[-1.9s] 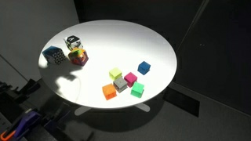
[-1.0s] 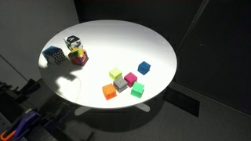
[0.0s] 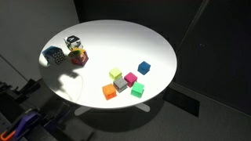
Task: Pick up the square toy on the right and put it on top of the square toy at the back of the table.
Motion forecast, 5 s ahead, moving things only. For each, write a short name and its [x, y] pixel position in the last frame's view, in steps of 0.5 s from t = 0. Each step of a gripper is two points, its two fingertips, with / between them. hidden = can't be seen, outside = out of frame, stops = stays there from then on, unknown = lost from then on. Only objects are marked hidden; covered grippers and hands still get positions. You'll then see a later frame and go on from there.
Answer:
gripper: outside outside [58, 11]/[38, 7] [65, 16]/[44, 11] [65, 19]/[45, 14] [70, 29]/[52, 24] [73, 38]/[56, 34] [77, 43]/[62, 40] [82, 45]/[68, 42] [85, 49]/[71, 46] [85, 52]/[72, 49]

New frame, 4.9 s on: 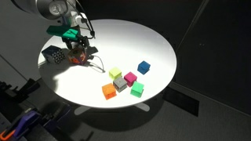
orange and purple multicolored soft cube: [78, 57] [78, 57] [78, 55] [76, 50] [74, 42] [73, 38] [71, 35] [69, 33] [69, 32] [70, 33] [70, 33]
gripper: [85, 51]/[72, 48] [85, 55]/[73, 52] [85, 55]/[77, 52] [80, 48]/[74, 46] [78, 40]/[73, 38] [76, 34]/[70, 32] [73, 31]/[68, 29] [71, 30]/[66, 28] [71, 29]/[66, 27] [72, 30]/[68, 28] [72, 31]/[68, 29]

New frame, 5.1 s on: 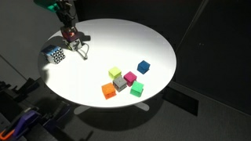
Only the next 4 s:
gripper: [72, 32]/[68, 29] [75, 32]/[66, 27] [74, 32]/[64, 27] [73, 30]/[63, 25] [70, 29]/[59, 23] [67, 31]/[55, 24] [63, 29]/[51, 22] [59, 25]/[48, 19] [53, 16]/[41, 11]

